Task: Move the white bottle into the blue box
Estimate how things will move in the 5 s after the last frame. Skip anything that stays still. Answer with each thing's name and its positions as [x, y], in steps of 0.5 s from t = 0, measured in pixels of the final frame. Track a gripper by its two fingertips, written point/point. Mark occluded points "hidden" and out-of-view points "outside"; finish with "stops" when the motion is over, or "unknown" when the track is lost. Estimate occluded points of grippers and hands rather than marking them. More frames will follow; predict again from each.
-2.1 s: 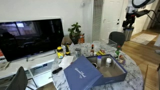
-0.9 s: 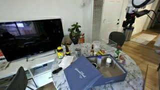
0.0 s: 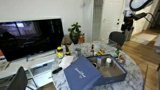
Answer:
gripper: [128, 31]/[123, 34] [114, 37]/[109, 41] [108, 41]/[104, 44] [107, 42]/[102, 44] [106, 42]/[101, 44] [105, 46]/[100, 48] [104, 47]/[99, 49] stops

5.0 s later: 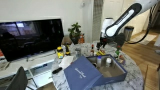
small white bottle: [95, 55] [95, 55] [95, 55] [95, 55] [95, 55] [95, 55] [97, 53] [104, 50] [110, 52] [108, 59] [105, 64]
gripper: [103, 48]/[98, 50] [103, 48]/[98, 50] [103, 49]/[98, 51] [99, 50]/[94, 52] [98, 51]/[93, 53] [97, 53]/[94, 54] [97, 52]/[95, 53] [105, 45]/[103, 46] [115, 48]/[113, 49] [109, 55]/[108, 57] [105, 61]/[104, 63]

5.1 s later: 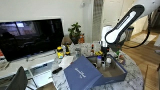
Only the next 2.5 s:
gripper: [104, 62]/[103, 64] [105, 62]/[105, 63] [104, 60]/[103, 62] [105, 59]/[105, 61] [104, 59]/[104, 62] [104, 54]/[102, 59]

